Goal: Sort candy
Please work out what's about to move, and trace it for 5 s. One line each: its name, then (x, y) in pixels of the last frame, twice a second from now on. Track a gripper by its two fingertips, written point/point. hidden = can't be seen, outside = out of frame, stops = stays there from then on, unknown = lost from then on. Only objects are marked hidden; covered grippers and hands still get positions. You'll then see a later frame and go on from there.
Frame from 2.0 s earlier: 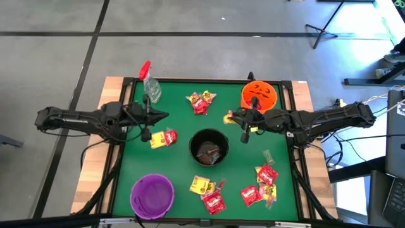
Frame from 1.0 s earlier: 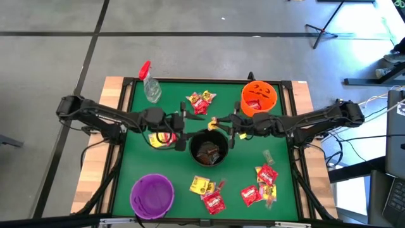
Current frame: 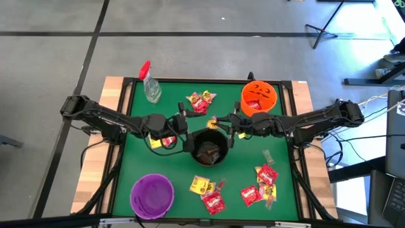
yellow candy packet: (212, 123) (212, 123) (212, 123) (212, 122) (212, 120) (211, 117) (199, 129) (173, 168) (159, 181) (153, 191) (155, 198)
robot's left gripper: (206, 115)/(209, 128) (207, 115)/(210, 127) (209, 122)/(209, 127) (209, 124)/(209, 125) (208, 124)/(208, 124) (206, 121)/(206, 121) (189, 132)/(189, 132) (162, 167)/(162, 167) (150, 180)/(150, 180) (146, 187)/(146, 188) (147, 186)/(146, 190)
robot's right gripper: (212, 122)/(213, 120) (212, 122)/(213, 120) (212, 122)/(213, 120) (212, 122)/(213, 120) (212, 125)/(213, 118) (214, 124)/(217, 111) (219, 121)/(224, 109) (220, 121)/(224, 109) (219, 123)/(224, 111) stops

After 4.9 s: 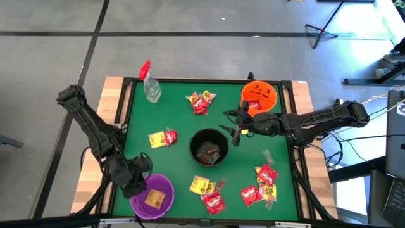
red candy packet: (170, 137) (170, 137) (170, 137) (170, 137) hidden hidden hidden hidden (176, 120) (198, 132) (204, 137)
robot's left gripper: (146, 186)/(146, 190) (161, 160)/(160, 164) (172, 132)/(172, 137) (175, 138)/(176, 145) (174, 138)/(175, 146) (173, 139)/(174, 144) (173, 141)/(173, 142) (176, 136)/(176, 136) (178, 124)/(178, 125) (201, 136)/(201, 137) (204, 138)/(204, 138)
robot's right gripper: (219, 125)/(223, 113) (219, 125)/(223, 113) (219, 124)/(223, 112) (220, 124)/(224, 112) (222, 127)/(224, 114) (223, 130)/(226, 118) (223, 128)/(226, 117) (222, 128)/(225, 116) (220, 131)/(222, 118) (217, 136)/(217, 123) (210, 142)/(209, 129)

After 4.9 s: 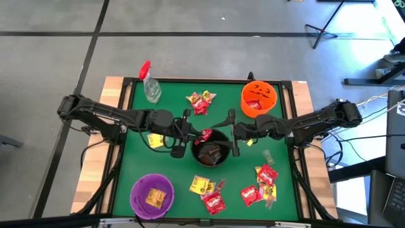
red candy packet: (204, 136) (204, 138) (204, 139) (207, 134) (214, 116) (238, 96) (254, 89) (256, 97) (255, 103) stops
robot's left gripper: (204, 137)/(204, 138) (204, 138)/(204, 139) (204, 137)/(204, 138) (203, 128)/(202, 136) (192, 117)/(192, 126) (186, 119)/(187, 127) (176, 113)/(178, 120) stops
robot's right gripper: (212, 142)/(211, 128) (204, 144)/(203, 133) (204, 139)/(204, 138) (205, 134)/(205, 132) (216, 115)/(216, 113) (240, 95)/(241, 94) (258, 88)/(260, 87) (257, 88)/(261, 86) (244, 89)/(246, 85) (224, 91)/(226, 87) (210, 97)/(211, 93)

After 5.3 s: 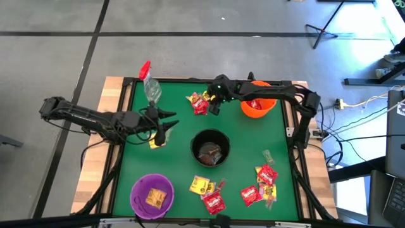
yellow candy packet: (208, 97) (208, 97) (207, 96) (207, 96) (206, 96) (198, 106) (192, 115) (190, 117) (190, 118) (186, 121) (172, 142)
robot's left gripper: (176, 114)/(178, 121) (181, 119)/(184, 126) (182, 119)/(184, 125) (182, 119)/(184, 125) (182, 118)/(184, 124) (183, 111)/(185, 117) (184, 111)/(186, 118) (191, 115)/(192, 122) (192, 118)/(192, 119) (189, 121)/(189, 121) (170, 142)/(169, 142)
robot's right gripper: (207, 101)/(209, 97) (207, 98)/(212, 89) (210, 101)/(215, 94) (211, 99)/(212, 98) (214, 96)/(214, 96) (203, 107)/(203, 107) (195, 119)/(195, 119) (194, 120)/(194, 120) (194, 120)/(195, 120) (199, 125)/(199, 117) (205, 116)/(207, 107)

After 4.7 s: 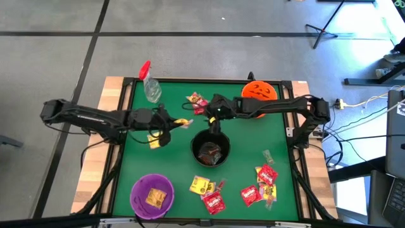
yellow candy packet: (184, 123) (165, 155) (160, 173) (160, 182) (160, 187) (156, 197) stops
robot's left gripper: (182, 124)/(182, 124) (162, 156)/(162, 156) (157, 179)/(157, 179) (158, 182)/(158, 184) (156, 183)/(155, 188) (152, 185)/(152, 189) (165, 148)/(165, 152) (169, 132)/(170, 136) stops
robot's right gripper: (204, 119)/(206, 110) (205, 116)/(207, 107) (204, 116)/(206, 106) (203, 115)/(205, 106) (203, 116)/(205, 106) (203, 116)/(205, 106) (211, 117)/(212, 107) (223, 120)/(224, 109) (225, 120)/(227, 110) (226, 128)/(227, 117) (238, 128)/(238, 117)

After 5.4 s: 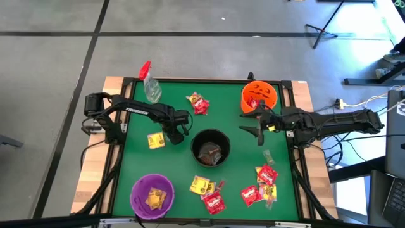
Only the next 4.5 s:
robot's left gripper: (172, 132)/(174, 135) (177, 127)/(177, 128) (205, 129)/(205, 130) (214, 142)/(214, 142) (215, 135)/(214, 139) (217, 130)/(216, 136) (204, 115)/(204, 121) (201, 118)/(201, 124) stops
robot's right gripper: (239, 126)/(240, 116) (239, 127)/(240, 116) (239, 126)/(240, 116) (239, 126)/(240, 116) (239, 126)/(240, 116) (241, 132)/(242, 122) (254, 145)/(257, 137) (263, 164)/(265, 155) (268, 196)/(266, 185) (273, 207)/(269, 196)

